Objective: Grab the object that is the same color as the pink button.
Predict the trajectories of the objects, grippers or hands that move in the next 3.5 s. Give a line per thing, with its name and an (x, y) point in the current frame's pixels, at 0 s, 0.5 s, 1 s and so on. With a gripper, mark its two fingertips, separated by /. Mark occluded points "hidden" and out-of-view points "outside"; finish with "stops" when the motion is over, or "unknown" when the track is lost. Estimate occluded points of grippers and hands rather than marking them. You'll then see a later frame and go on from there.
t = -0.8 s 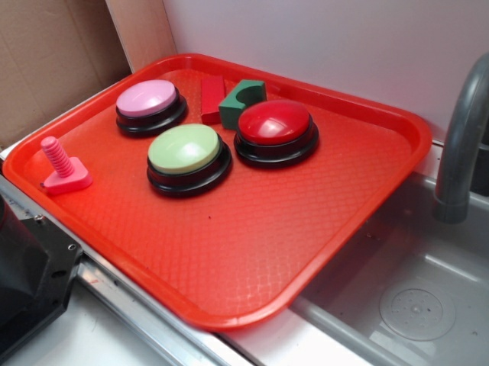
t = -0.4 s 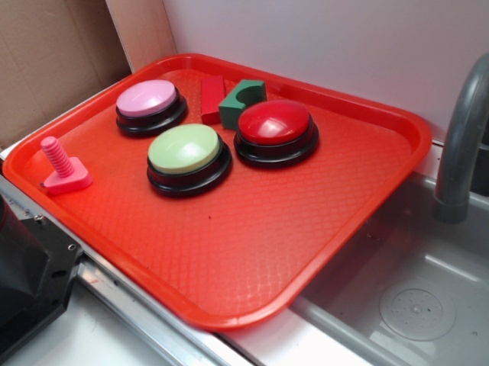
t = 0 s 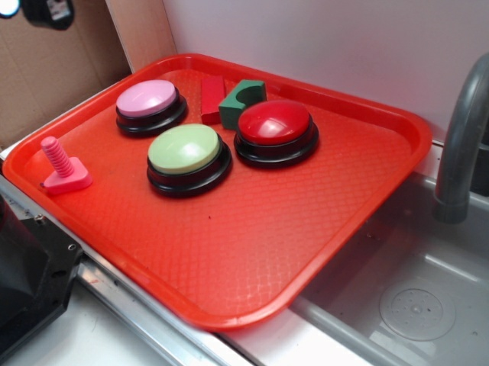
pink plastic screw: (65, 169) (65, 169) (65, 169) (65, 169) (60, 160) (48, 140) (46, 84) (56, 32)
robot's right gripper: (22, 19)/(65, 29) (13, 62)/(49, 74) (19, 125)/(53, 140) (51, 153)/(79, 170) (63, 165)/(79, 175) (49, 136)/(65, 146) (40, 72)/(58, 80) (54, 19)/(72, 25)

